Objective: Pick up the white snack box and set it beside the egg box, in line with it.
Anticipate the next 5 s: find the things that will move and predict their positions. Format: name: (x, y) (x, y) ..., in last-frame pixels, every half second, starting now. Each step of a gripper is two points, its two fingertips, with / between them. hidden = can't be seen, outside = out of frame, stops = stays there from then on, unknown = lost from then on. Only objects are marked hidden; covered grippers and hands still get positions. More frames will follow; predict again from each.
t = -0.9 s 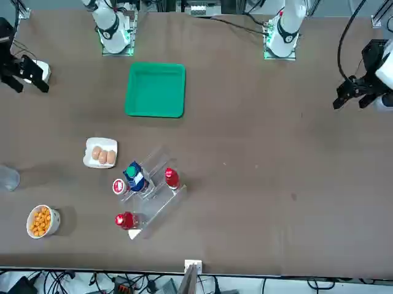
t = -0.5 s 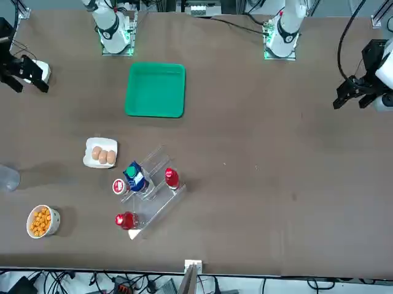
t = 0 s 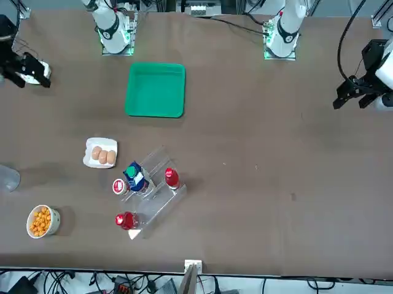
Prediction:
left gripper: (48, 86)/(23, 86) (49, 77)/(24, 76) (37, 63)/(23, 62) (27, 63)/(17, 62) (31, 71)/(23, 69) (45, 70)/(34, 69) (50, 74)/(37, 72) (52, 76)/(37, 74) (52, 77)/(34, 76) (51, 78)/(30, 77) (42, 75)/(26, 72)

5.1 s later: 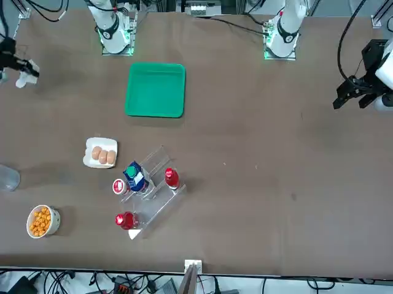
white snack box: (26, 73) (34, 115) (49, 144) (52, 152) (54, 155) (58, 156) stops
left gripper: (39, 75)/(26, 71) (48, 115)/(35, 112) (65, 143)/(50, 143) (68, 151)/(52, 152) (70, 154)/(54, 156) (75, 156)/(58, 158) (78, 156)/(61, 158) (83, 156)/(62, 159) (75, 152)/(59, 153) (64, 138)/(48, 135) (48, 122)/(25, 123)

